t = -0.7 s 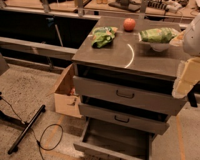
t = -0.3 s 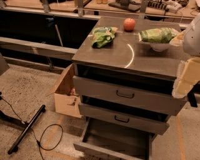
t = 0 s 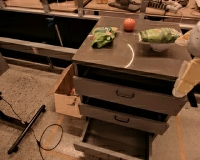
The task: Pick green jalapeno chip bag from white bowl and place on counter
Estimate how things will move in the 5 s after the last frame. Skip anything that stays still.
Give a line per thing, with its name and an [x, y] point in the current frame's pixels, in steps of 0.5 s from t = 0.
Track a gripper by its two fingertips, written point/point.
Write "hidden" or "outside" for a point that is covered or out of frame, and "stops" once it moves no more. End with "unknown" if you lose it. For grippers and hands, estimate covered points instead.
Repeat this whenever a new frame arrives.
robot gripper: [177, 95]/[176, 42] [183, 84]/[192, 33] [184, 80]/[196, 31] [178, 77]/[192, 30] [173, 68]/[189, 25] [172, 61]/[189, 20] [169, 56]/[189, 18] [167, 52]/[187, 17] [165, 48]/[180, 23] [165, 42]/[172, 29] [167, 37]/[172, 29]

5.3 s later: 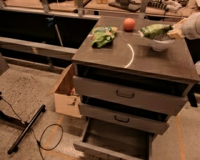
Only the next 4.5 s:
green jalapeno chip bag: [160, 32] [167, 27] [176, 29] [170, 40] [162, 47] [157, 49] [157, 56] [158, 60] stops
robot gripper: [168, 34]/[173, 27] [178, 29]/[183, 22] [187, 30]/[193, 23] [182, 41]/[188, 35] [173, 48]/[179, 42] [166, 50]/[173, 42] [161, 56]/[170, 42] [167, 64]/[192, 33] [181, 67]/[199, 32] [188, 65]/[199, 31]

